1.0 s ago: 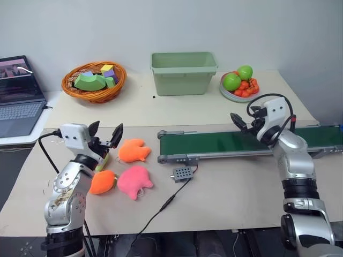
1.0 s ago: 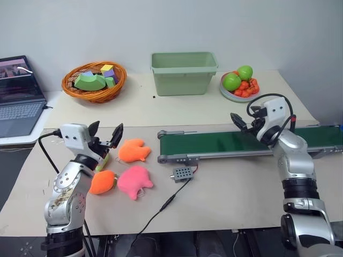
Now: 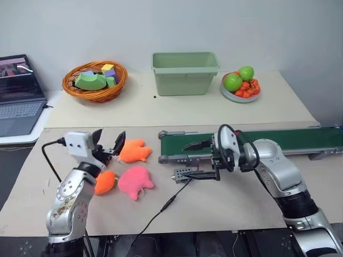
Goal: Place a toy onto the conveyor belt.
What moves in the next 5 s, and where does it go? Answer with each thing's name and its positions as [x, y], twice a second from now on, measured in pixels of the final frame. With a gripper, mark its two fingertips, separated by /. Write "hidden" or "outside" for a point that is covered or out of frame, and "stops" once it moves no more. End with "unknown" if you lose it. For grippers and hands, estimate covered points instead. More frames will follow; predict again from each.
orange fruit plush toy with a face: [102, 182] [102, 182] [102, 182] [110, 173] [109, 172] [109, 173] [109, 173] [111, 163] [114, 138] [126, 116] [168, 136]
left gripper: [102, 129]/[125, 131] [92, 157]/[105, 159] [87, 186]/[88, 191] [113, 174]/[113, 179] [110, 178]/[110, 183] [111, 177]/[111, 181] [109, 172]/[109, 178] [105, 161]/[107, 167] [109, 138]/[110, 143] [123, 119]/[122, 124] [169, 138]/[167, 141]
right gripper: [182, 175]/[183, 149] [182, 174]/[183, 149] [182, 173]/[184, 149] [182, 171]/[184, 149] [183, 170]/[185, 148] [183, 170]/[186, 147] [184, 168]/[187, 146] [185, 166]/[189, 144] [186, 164]/[190, 142] [186, 161]/[190, 140] [187, 158]/[193, 137]

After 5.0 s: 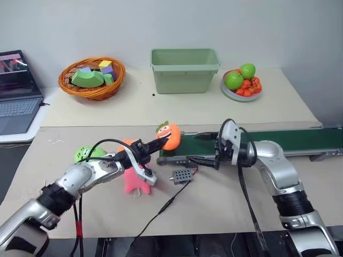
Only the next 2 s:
orange fruit plush toy with a face: [168, 136] [171, 140] [197, 140] [226, 138] [257, 134]
left gripper: [169, 138]/[167, 141] [171, 140]/[168, 143] [171, 137]/[168, 147] [143, 141]/[142, 160] [147, 143]/[150, 161]
right gripper: [187, 158]/[193, 137] [190, 155]/[198, 134] [190, 154]/[198, 132] [192, 153]/[200, 133] [196, 154]/[204, 134]

